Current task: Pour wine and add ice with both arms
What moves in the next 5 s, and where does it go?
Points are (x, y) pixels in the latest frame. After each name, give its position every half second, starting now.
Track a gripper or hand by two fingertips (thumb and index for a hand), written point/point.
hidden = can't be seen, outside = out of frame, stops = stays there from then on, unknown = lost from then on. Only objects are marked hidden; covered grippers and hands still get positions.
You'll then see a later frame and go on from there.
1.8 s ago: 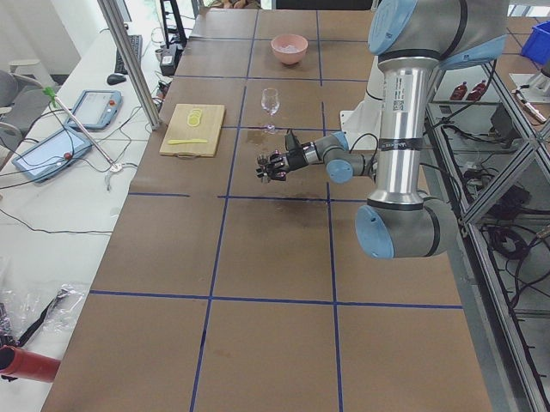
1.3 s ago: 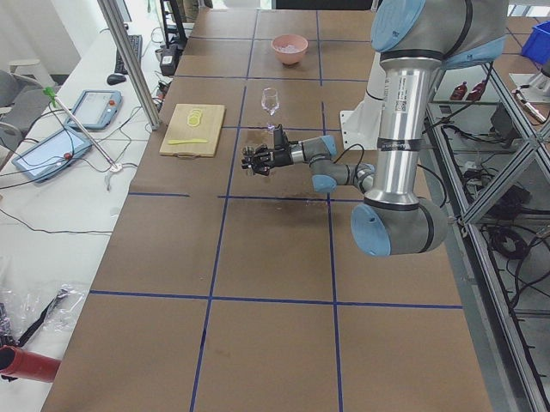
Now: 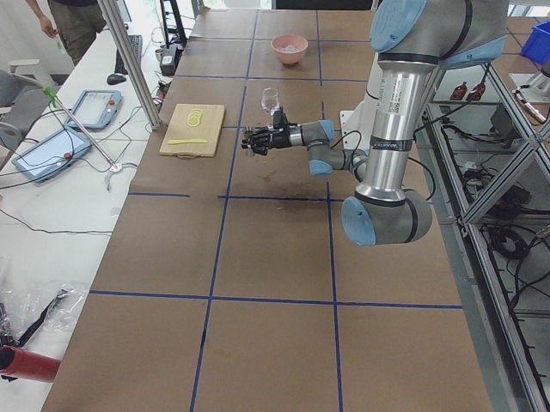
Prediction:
steel jigger: (248, 141) (254, 126) (259, 112) (264, 98) (267, 92) (270, 85) (269, 85) (269, 86) (266, 87) (263, 88) (261, 89)
robot's left gripper: (242, 146)/(243, 143) (244, 129)/(245, 126) (252, 113)/(254, 110) (258, 102)/(259, 99) (259, 96)/(261, 94) (261, 89)/(264, 88) (262, 88)/(264, 87) (261, 89)/(264, 89) (258, 88)/(260, 89) (255, 90)/(257, 91) (254, 92)/(256, 94)

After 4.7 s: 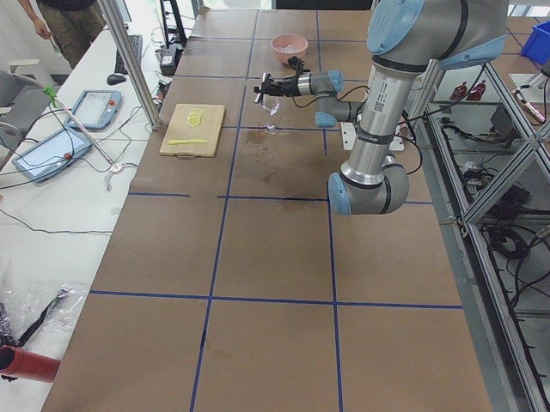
bystander's hand: (49, 33)/(48, 39) (49, 33)/(48, 39) (49, 33)/(48, 39) (49, 33)/(48, 39) (49, 33)/(48, 39) (47, 31)/(46, 37) (43, 28)/(42, 34) stops
robot's right gripper: (274, 1)/outside outside outside outside outside outside outside outside outside (273, 2)/outside (275, 13)/(276, 6)

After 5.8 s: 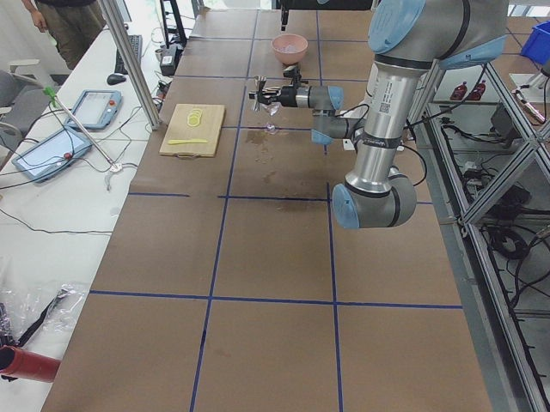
steel jigger: (259, 94) (258, 102) (258, 109) (258, 116) (258, 121) (258, 126) (258, 132) (259, 139) (260, 158) (261, 177) (262, 185)
ice cube: (290, 48) (290, 48) (290, 48) (290, 48) (290, 48) (290, 48) (290, 45) (290, 42) (288, 37) (286, 31) (281, 30)
robot's left gripper: (250, 96)/(252, 94) (250, 106)/(252, 104) (249, 109)/(251, 107) (249, 116)/(251, 114) (250, 125)/(252, 123) (250, 127)/(252, 125) (250, 132)/(252, 130) (251, 142)/(253, 140) (255, 165)/(257, 162) (258, 183)/(259, 179) (255, 193)/(256, 189)
robot's right gripper: (284, 33)/(283, 25) (285, 41)/(284, 32) (290, 47)/(289, 38) (291, 51)/(290, 42) (291, 53)/(290, 45) (290, 54)/(290, 49) (291, 52)/(290, 50) (291, 45)/(291, 44) (289, 35)/(289, 33) (286, 33)/(286, 32) (280, 33)/(280, 32)

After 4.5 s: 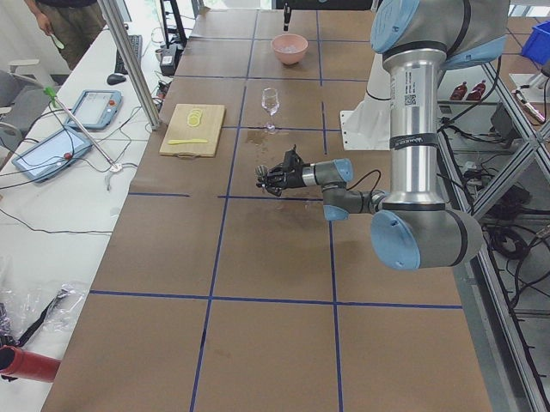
steel jigger: (261, 179) (262, 185) (263, 192) (265, 192) stops
ice cube: (285, 31) (280, 30) (275, 28) (274, 27) (273, 26) (274, 28) (275, 32) (276, 36) (277, 39) (278, 43) (278, 45)
robot's left gripper: (257, 185)/(258, 180) (255, 193)/(256, 189) (258, 198)/(259, 194) (261, 195)/(262, 191) (262, 195)/(262, 191) (261, 196)/(262, 192) (261, 196)/(262, 192) (261, 197)/(262, 192) (262, 198)/(262, 191) (263, 202)/(265, 186) (266, 203)/(269, 186)
robot's right gripper: (286, 34)/(286, 32) (280, 33)/(280, 31) (275, 31)/(275, 30) (274, 30)/(274, 29) (273, 29)/(273, 28) (275, 31)/(275, 31) (276, 34)/(276, 33) (276, 38)/(276, 38) (277, 42)/(277, 42) (278, 45)/(278, 45) (279, 47)/(279, 46)

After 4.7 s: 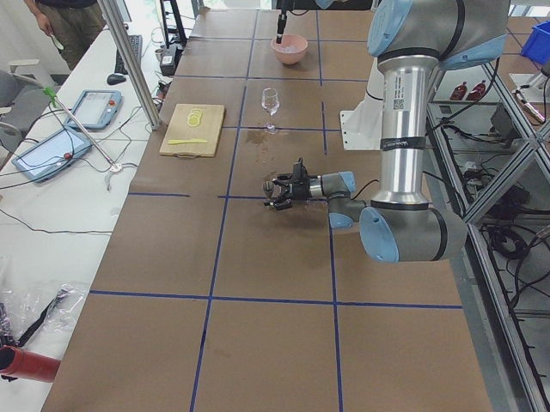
ice cube: (278, 44) (278, 46) (277, 48) (277, 50) (275, 57) (273, 65) (272, 73) (271, 80) (271, 88) stops
robot's left gripper: (264, 203)/(267, 185) (268, 204)/(271, 186) (277, 205)/(281, 187) (289, 202)/(295, 184) (301, 192)/(307, 174) (306, 188)/(312, 170) stops
robot's right gripper: (279, 46)/(279, 46) (279, 47)/(279, 46) (278, 50)/(278, 50) (277, 53)/(277, 53) (275, 60)/(275, 59) (274, 67)/(274, 66) (268, 77)/(268, 77) (265, 84)/(265, 83) (271, 89)/(271, 88) stops

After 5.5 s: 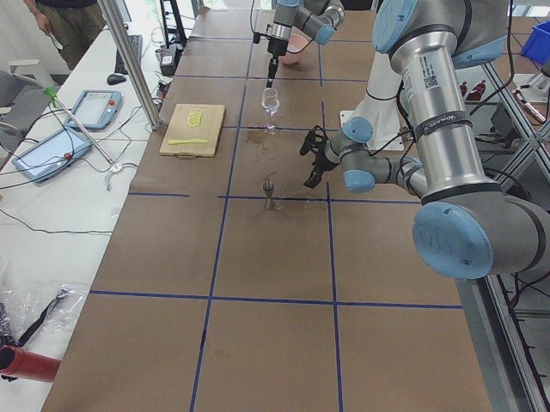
ice cube: (270, 89) (270, 96) (270, 103) (271, 108) stops
bystander's hand: (52, 30)/(50, 36) (56, 31)/(54, 37) (59, 32)/(58, 38) (63, 33)/(61, 39) outside outside outside (86, 29)/(84, 35) (88, 30)/(87, 36) outside outside
robot's left gripper: (306, 185)/(314, 166) (305, 182)/(314, 163) (296, 183)/(307, 164) (270, 178)/(284, 161) (240, 179)/(257, 163) (222, 216)/(238, 196) (223, 251)/(235, 224) (229, 263)/(239, 235) (231, 266)/(242, 238) (233, 273)/(243, 245) (235, 286)/(244, 258)
robot's right gripper: (269, 89)/(269, 88) (269, 88)/(269, 85) (268, 84)/(269, 81) (264, 74)/(266, 70) (256, 58)/(259, 54) (254, 49)/(254, 40) (256, 31)/(254, 21) (262, 13)/(259, 5) (268, 9)/(266, 2) (273, 10)/(272, 3) (277, 9)/(276, 2)

